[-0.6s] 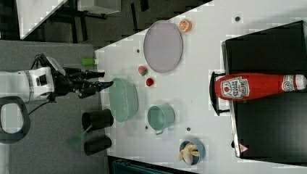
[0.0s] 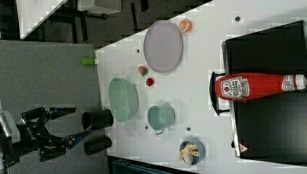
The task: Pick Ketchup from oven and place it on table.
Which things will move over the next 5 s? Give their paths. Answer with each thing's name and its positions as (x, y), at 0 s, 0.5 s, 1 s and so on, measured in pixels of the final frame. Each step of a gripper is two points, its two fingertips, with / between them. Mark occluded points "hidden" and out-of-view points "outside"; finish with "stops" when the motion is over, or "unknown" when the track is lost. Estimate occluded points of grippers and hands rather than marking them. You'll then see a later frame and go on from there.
red ketchup bottle: (257, 86) (257, 86) (257, 86) (258, 88) (260, 89) (257, 89) (247, 88) (181, 67) (161, 75) (145, 84) (164, 90)
black two-finger gripper: (76, 110)/(91, 130) (143, 91)/(158, 117) (191, 79)/(204, 109) (211, 79)/(220, 106) (231, 79)/(236, 104) (240, 78)/(243, 102) (230, 77)/(234, 102) (171, 63)/(181, 84) (156, 74)/(164, 87) (145, 86)/(150, 91) (165, 92)/(170, 97)

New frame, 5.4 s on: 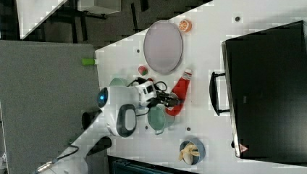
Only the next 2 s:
red ketchup bottle: (178, 95) (187, 97) stops
black two-finger gripper: (178, 97)/(184, 101) (183, 99)/(187, 103) (142, 83)/(153, 95) (105, 78)/(119, 96) (84, 80)/(98, 101)

